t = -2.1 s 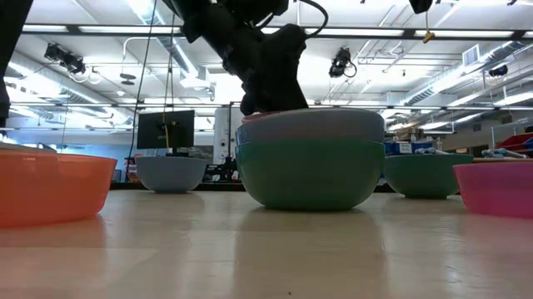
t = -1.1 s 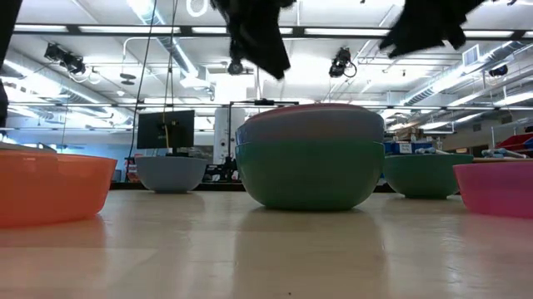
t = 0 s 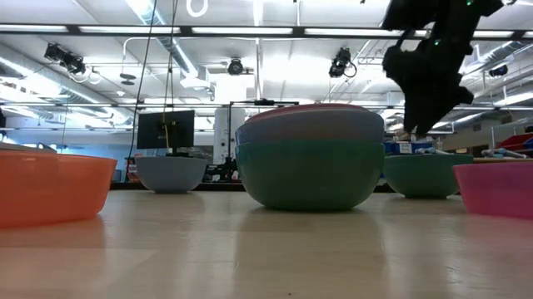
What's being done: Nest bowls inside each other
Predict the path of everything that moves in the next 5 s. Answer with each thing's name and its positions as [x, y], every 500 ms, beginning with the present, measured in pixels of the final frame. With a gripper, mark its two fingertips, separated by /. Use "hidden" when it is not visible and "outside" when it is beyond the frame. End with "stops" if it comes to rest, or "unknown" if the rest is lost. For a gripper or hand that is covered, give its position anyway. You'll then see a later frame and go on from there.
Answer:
green bowl: [427, 175] [427, 175] [433, 176] [387, 116] [341, 56] [322, 51] [320, 71] [298, 95] [304, 98] stops
left gripper: outside outside outside outside outside [148, 6]/[153, 2] [148, 6]/[153, 2] [146, 16]/[151, 11] [139, 62]/[142, 58] [141, 70]/[145, 66] [141, 70]/[145, 66]
right gripper: [421, 137]/[408, 133] [411, 164]/[418, 160] [411, 173]/[416, 165] [374, 101]/[379, 96] [336, 29]/[343, 28] [312, 20]/[320, 18] [308, 39]/[317, 34] [308, 34]/[324, 46] [316, 11]/[312, 6] [323, 56]/[311, 41] [327, 66]/[341, 73]

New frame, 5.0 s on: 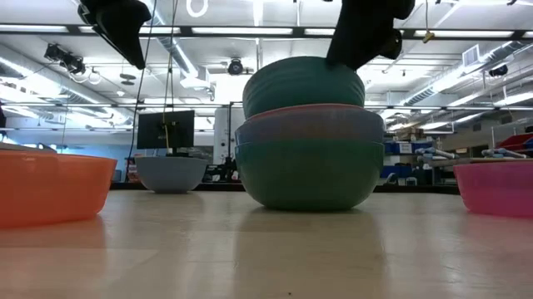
green bowl: [304, 102] [304, 115] [304, 120] stops
blue-gray bowl: [171, 174] [171, 174] [171, 174] [171, 174] [171, 174] [172, 173] [174, 172] [175, 171] [198, 111] [227, 83] [258, 66]
left gripper: [141, 70]/[145, 66] [141, 70]/[145, 66] [146, 82]/[150, 78] [154, 103]/[160, 98] [162, 123]/[169, 119] [165, 140]/[172, 134] [168, 155]/[173, 149] [171, 171]/[175, 163] [195, 108]/[199, 98] [223, 77]/[228, 68] [252, 58]/[256, 50]
right gripper: [327, 66]/[341, 73] [337, 86]/[347, 90] outside outside outside outside outside outside outside outside outside

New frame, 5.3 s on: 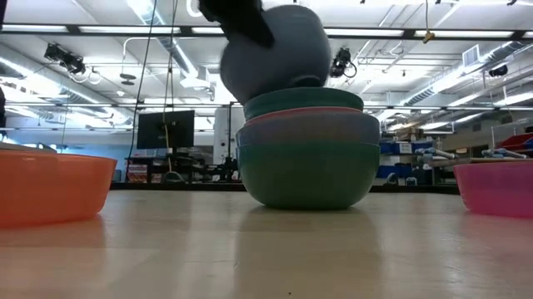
blue-gray bowl: [276, 56] [290, 82] [298, 88] [298, 88] [298, 88] [298, 91] [298, 99] [298, 106] stops
left gripper: [269, 47]/[273, 40] [274, 67]/[287, 53] [267, 41]/[280, 28] [256, 24]/[260, 19] [251, 35]/[255, 31] [261, 56]/[267, 50] [257, 68]/[263, 63] [230, 57]/[235, 53] [193, 40]/[198, 37] [182, 36]/[187, 33] [182, 36]/[187, 33]
right gripper: outside outside outside [357, 66]/[347, 60] [344, 94]/[335, 88] [341, 79]/[333, 74] [337, 74]/[331, 69] [338, 98]/[331, 93] [340, 142]/[332, 137] [342, 160]/[334, 155] [343, 164]/[335, 160]

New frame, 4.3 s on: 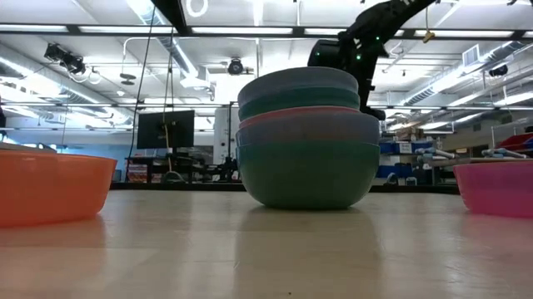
white bowl: hidden hidden hidden hidden hidden [326, 51] [322, 30] [307, 74] [300, 102] stops
left gripper: [182, 36]/[187, 33] [182, 36]/[187, 33] [182, 36]/[187, 33] [181, 36]/[186, 33] [177, 35]/[181, 32] [172, 38]/[177, 34] [173, 37]/[178, 34] [174, 37]/[179, 33] [165, 43]/[171, 40] [149, 54]/[157, 51] [137, 62]/[147, 61]
right gripper: [341, 158]/[333, 154] [343, 162]/[334, 158] [344, 167]/[335, 163] [345, 169]/[337, 165] [343, 163]/[337, 158] [346, 74]/[341, 68] [346, 46]/[340, 39] [330, 78]/[323, 71] [322, 89]/[315, 81] [321, 78]/[312, 69] [322, 72]/[312, 63]

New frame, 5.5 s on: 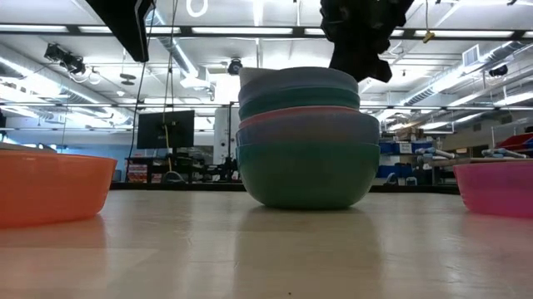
orange plastic bowl: [37, 188] [37, 188] [37, 188] [37, 188] [37, 188] [37, 188] [37, 188] [37, 188] [37, 188] [112, 114] [205, 21]
left gripper: [137, 62]/[147, 61] [181, 49]/[186, 47] [252, 68]/[257, 63] [257, 75]/[262, 70] [252, 83]/[259, 77] [203, 81]/[212, 75] [92, 74]/[104, 72] [17, 164]/[33, 150] [1, 200]/[9, 182] [85, 122]/[91, 111] [191, 20]/[197, 18]
right gripper: [331, 91]/[325, 85] [297, 58]/[291, 47] [306, 16]/[302, 2] outside outside outside [366, 5]/[361, 2] outside outside outside outside

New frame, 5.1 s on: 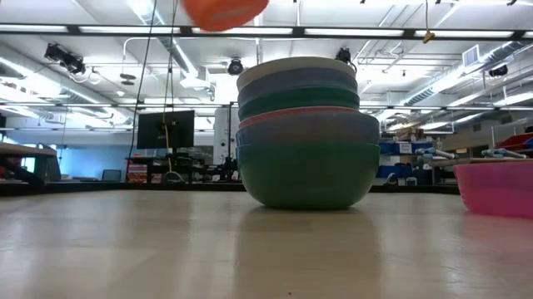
orange plastic bowl: [224, 2] [273, 35] [288, 63] [291, 71] hidden hidden hidden hidden hidden hidden hidden
magenta plastic bowl: [513, 189] [513, 189] [513, 189] [513, 189] [513, 189] [513, 189] [514, 185] [519, 186] [522, 189] [502, 164] [471, 126]
left gripper: [212, 0]/[218, 0] [270, 39]/[275, 32] [284, 69]/[291, 62] [280, 68]/[293, 62] [250, 47]/[257, 42] [209, 17]/[215, 13] outside [531, 173]/[531, 182] [531, 172]/[531, 179] [510, 147]/[512, 147] [475, 107]/[481, 101]

